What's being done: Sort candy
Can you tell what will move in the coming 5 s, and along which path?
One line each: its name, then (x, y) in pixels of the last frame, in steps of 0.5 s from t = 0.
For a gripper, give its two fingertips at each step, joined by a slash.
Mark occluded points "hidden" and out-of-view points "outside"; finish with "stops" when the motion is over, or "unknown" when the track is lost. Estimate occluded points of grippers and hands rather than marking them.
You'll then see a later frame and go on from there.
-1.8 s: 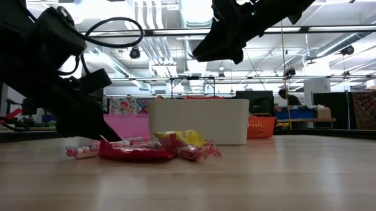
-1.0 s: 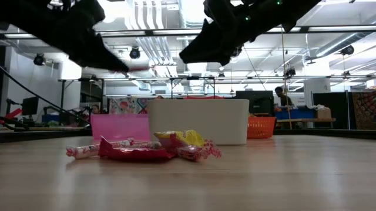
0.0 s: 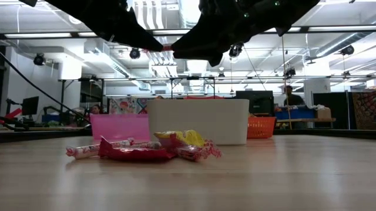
robot's left gripper: (161, 50)/(161, 50) (161, 49)/(161, 49) (161, 49)/(161, 49) (147, 64)/(147, 65) (141, 72)/(141, 73) (104, 101)/(101, 100) (35, 109)/(28, 102) outside outside outside outside
robot's right gripper: (172, 50)/(174, 56) (171, 48)/(173, 53) (174, 54)/(174, 55) (204, 97)/(205, 97) (201, 94)/(205, 96) (199, 79)/(201, 82) (201, 75)/(202, 78) (200, 75)/(201, 77) (196, 72)/(196, 74) stops

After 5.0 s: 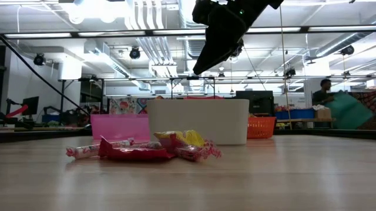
red candy packet: hidden hidden (40, 56) (107, 62) (136, 95) (136, 111) hidden hidden hidden hidden hidden
robot's left gripper: outside outside (27, 52)/(22, 51) (104, 66)/(103, 66) (133, 99)/(134, 99) (131, 113)/(133, 114) (135, 103)/(139, 103) (145, 80)/(148, 77) (112, 78)/(110, 73) (85, 89)/(76, 80) (97, 122)/(89, 120)
robot's right gripper: (196, 71)/(196, 73) (202, 71)/(202, 73) (218, 65)/(217, 68) (243, 51)/(240, 55) (243, 57)/(241, 62) (239, 55)/(238, 61) (240, 54)/(240, 62) (243, 60)/(243, 67) (243, 61)/(242, 68) (242, 60)/(241, 67) (246, 58)/(244, 65)

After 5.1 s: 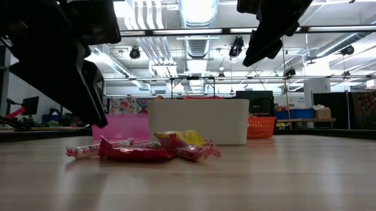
Smarties candy roll: (99, 149) (102, 125) (104, 102) (110, 76) (129, 38) (148, 1) (157, 5) (164, 13) (193, 72) hidden hidden
robot's left gripper: (103, 125)/(96, 123) (97, 149)/(91, 153) (78, 150)/(77, 150) (105, 70)/(105, 70) outside (143, 2)/(143, 2) (154, 8)/(154, 8) (164, 15)/(164, 14) (151, 41)/(154, 36) (148, 47)/(150, 43) (145, 63)/(147, 60)
robot's right gripper: (247, 57)/(245, 65) (250, 56)/(247, 64) (241, 50)/(238, 58) (212, 21)/(208, 31) outside outside outside outside/(150, 0) (174, 57)/(174, 58) (193, 92)/(195, 93) (191, 76)/(194, 78)

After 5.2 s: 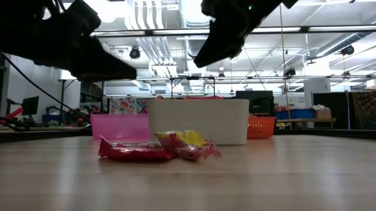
Smarties candy roll: (127, 146) (127, 146) (127, 146) (127, 146) (122, 132) (121, 66) (146, 19) (159, 21) (167, 32) hidden hidden
robot's left gripper: (136, 73)/(136, 71) (133, 100)/(130, 96) (139, 134)/(137, 132) (126, 155)/(125, 156) (115, 154)/(114, 154) (126, 54)/(126, 53) (147, 22)/(147, 21) (161, 15)/(161, 14) (151, 40)/(151, 35) (136, 65)/(136, 61) (124, 85)/(120, 80)
robot's right gripper: (195, 65)/(197, 68) (197, 56)/(198, 59) (197, 58)/(199, 61) (197, 56)/(199, 61) (199, 67)/(200, 70) (176, 34)/(176, 41) (159, 6)/(161, 15) (159, 9)/(160, 12) (175, 62)/(176, 62) (200, 100)/(202, 100) (201, 86)/(203, 88)

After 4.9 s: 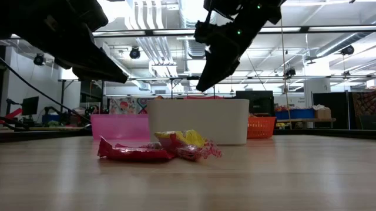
Smarties candy roll: (192, 152) (192, 152) (192, 152) (199, 152) stops
red candy packet: (136, 152) (136, 152) (135, 153) (137, 150) (127, 147) (110, 124) (114, 92) (121, 105) (126, 110) hidden hidden
robot's left gripper: (125, 79)/(121, 74) (124, 119)/(116, 115) (137, 145)/(127, 143) (130, 160)/(120, 160) (121, 165)/(119, 165) (104, 129)/(101, 127) (120, 88)/(120, 87) (116, 103)/(117, 103) (121, 105)/(123, 105) (120, 113)/(121, 113) (118, 112)/(121, 113)
robot's right gripper: (198, 90)/(201, 91) (215, 78)/(215, 81) (221, 75)/(219, 80) (225, 75)/(222, 80) (227, 74)/(224, 79) (232, 73)/(227, 78) (247, 58)/(241, 63) (240, 72)/(236, 74) (234, 72)/(232, 75) (232, 71)/(230, 74) (227, 67)/(227, 72)

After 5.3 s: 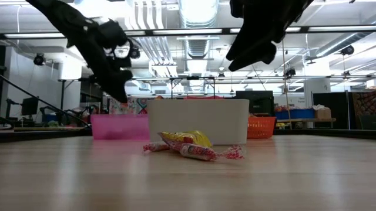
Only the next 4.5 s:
Smarties candy roll: (200, 152) (200, 152) (200, 152) (201, 152) (203, 151) (205, 133) (205, 90) (205, 82) hidden hidden
robot's left gripper: (122, 102)/(125, 103) (139, 60)/(140, 59) (135, 41)/(135, 38) (128, 43)/(127, 41) (129, 42)/(127, 40) (128, 44)/(127, 42) (126, 45)/(125, 42) (128, 45)/(127, 42) (129, 46)/(128, 44) (137, 56)/(136, 53)
robot's right gripper: (228, 61)/(229, 70) (233, 69)/(240, 84) (227, 108)/(242, 116) (187, 141)/(209, 145) (199, 164)/(210, 163) (212, 148)/(216, 149) (210, 53)/(211, 57) (206, 85)/(206, 85) (197, 105)/(197, 105) (195, 104)/(196, 105)

